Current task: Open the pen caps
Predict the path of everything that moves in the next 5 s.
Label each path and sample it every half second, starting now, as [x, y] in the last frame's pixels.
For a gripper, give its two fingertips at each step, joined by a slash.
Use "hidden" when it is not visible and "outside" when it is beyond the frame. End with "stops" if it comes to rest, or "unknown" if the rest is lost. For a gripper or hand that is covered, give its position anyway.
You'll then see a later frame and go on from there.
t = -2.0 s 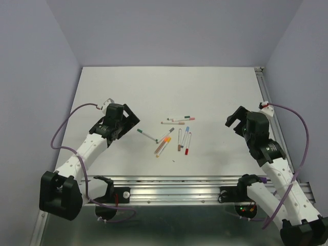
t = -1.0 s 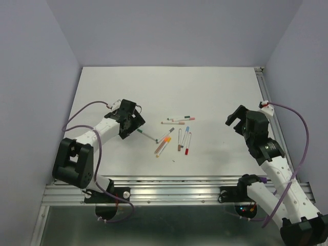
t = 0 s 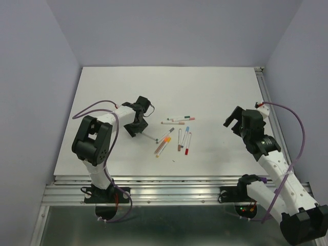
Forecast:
white pen body with green tip: [149, 136] [149, 136] [146, 142] [152, 136] [158, 130] [161, 131] [162, 130] [164, 129] [164, 148] hidden [228, 124]
green pen cap: [139, 131] [139, 134] [139, 134] [146, 127] [153, 120] [157, 122] [158, 121] [159, 121] hidden hidden [125, 116]
robot's left gripper: [135, 136]/[142, 130] [136, 135]/[140, 132] [138, 133]/[139, 132] [138, 123]/[139, 122] [150, 117]/[151, 116] [155, 119]/[156, 118] [156, 118]/[156, 117] [155, 116]/[156, 116] [128, 101]/[129, 100] [125, 105]/[126, 105] [124, 114]/[125, 114]
robot's right gripper: [228, 119]/[243, 128] [228, 119]/[243, 128] [227, 119]/[242, 128] [206, 122]/[218, 123] [165, 152]/[174, 141] [153, 141]/[162, 131] [157, 135]/[160, 132] [160, 134]/[161, 133] [161, 156]/[162, 155] [211, 118]/[212, 118] [227, 127]/[229, 127]

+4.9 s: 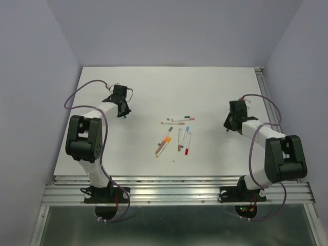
white pen body with green tip: [228, 124] [228, 126] [228, 126] [222, 103] [219, 102] stops
robot's left gripper: [124, 113]/[125, 113] [121, 116]/[130, 114] [129, 115]/[144, 111] [146, 134]/[161, 132] [150, 141]/[164, 140] [153, 145]/[168, 146] [157, 148]/[172, 149] [160, 151]/[175, 153] [163, 148]/[177, 150] [166, 143]/[175, 144] [168, 142]/[174, 142]
robot's right gripper: [227, 125]/[229, 126] [227, 128]/[229, 128] [227, 128]/[229, 128] [222, 102]/[224, 102] [218, 101]/[225, 103] [218, 96]/[233, 102] [219, 118]/[235, 125] stops

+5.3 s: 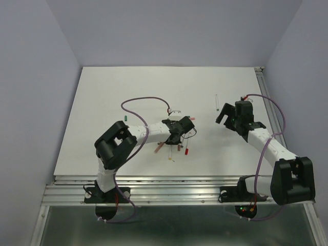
white pen body with yellow tip: [170, 150] [168, 141] [168, 137] [169, 135] [170, 135] [169, 137] [169, 138] [169, 138] [166, 156] hidden [198, 130]
robot's left gripper: [171, 141]/[172, 141] [166, 135]/[167, 135] [167, 124]/[168, 123] [166, 128]/[167, 127] [165, 127]/[166, 126] [161, 127]/[166, 124] [161, 127]/[165, 124] [162, 127]/[164, 125] [155, 112]/[157, 111] [133, 97]/[135, 95] [130, 120]/[132, 119]
robot's right gripper: [218, 119]/[232, 126] [208, 124]/[221, 129] [167, 149]/[176, 144] [159, 142]/[167, 138] [164, 139]/[165, 139] [164, 143]/[165, 143] [164, 143]/[165, 143] [164, 144]/[165, 143] [162, 148]/[163, 148] [167, 164]/[169, 164] [189, 130]/[191, 130]

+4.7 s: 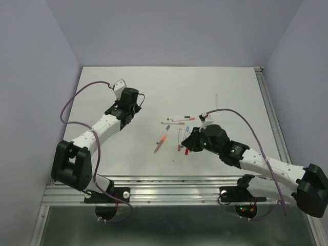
white pen body with yellow tip: hidden [198, 130] [210, 127] [216, 121] [221, 116] stops
robot's left gripper: [132, 107]/[134, 106] [128, 121]/[130, 120] [126, 121]/[134, 118] [131, 118]/[146, 113] [137, 122]/[151, 119] [138, 123]/[152, 120] [142, 127]/[156, 125] [141, 131]/[155, 128] [138, 131]/[152, 128] stops
robot's right gripper: [181, 143]/[182, 143] [194, 129]/[196, 129] [204, 125]/[206, 126] [216, 121]/[218, 122] [218, 118]/[220, 119] [216, 116]/[224, 118] [212, 112]/[227, 117] [190, 134]/[206, 136] [187, 137]/[202, 138] [188, 138]/[198, 139] [187, 139]/[190, 139]

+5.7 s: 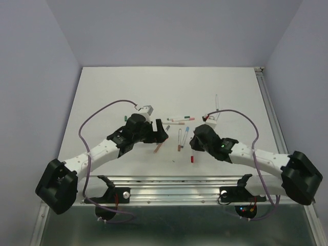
white pen body with red tip: [192, 149] [192, 136] [191, 128] [192, 128] [192, 126] [205, 114] [215, 111] [223, 122] [221, 122] stops
red pen cap: [192, 159] hidden hidden hidden [187, 137] [179, 140] [174, 142] hidden hidden hidden [133, 129]
robot's left gripper: [153, 135]/[167, 135] [177, 137]/[189, 141] [183, 139]/[191, 142] [187, 140]/[191, 141] [188, 139]/[188, 139] [186, 165]/[186, 165] [156, 132]/[157, 131] [136, 130]/[137, 129] [133, 129]/[136, 128] [128, 122]/[144, 117] [130, 124]/[145, 118]
robot's right gripper: [190, 142]/[192, 142] [185, 125]/[187, 126] [191, 122]/[192, 122] [192, 122]/[194, 122] [193, 119]/[195, 120] [213, 96]/[214, 97] [224, 102]/[225, 103] [225, 118]/[227, 118] [220, 115]/[226, 119] [216, 102]/[230, 110] [188, 120]/[204, 123]

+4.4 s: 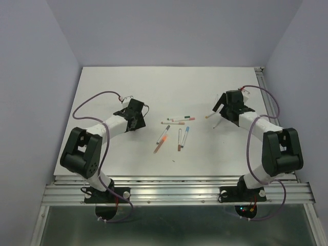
white pen with blue cap: [185, 137] [185, 137] [185, 137] [184, 137] [183, 137] [183, 138] [187, 143] [182, 144] [177, 144] [172, 144] [171, 144]
robot's left gripper: [130, 128]/[140, 125] [130, 120]/[145, 115] [131, 127]/[145, 121] [131, 127]/[146, 122] [131, 127]/[146, 122] [131, 127]/[146, 122] [133, 127]/[147, 122] [151, 130]/[164, 128] [162, 133]/[172, 132] [165, 132]/[171, 131] [166, 132]/[170, 131]
robot's right gripper: [216, 109]/[231, 117] [200, 110]/[215, 115] [183, 129]/[200, 132] [182, 133]/[196, 136] [184, 135]/[194, 137] [182, 139]/[188, 140] [188, 143]/[190, 143] [176, 150]/[177, 149] [169, 145]/[170, 144] stops

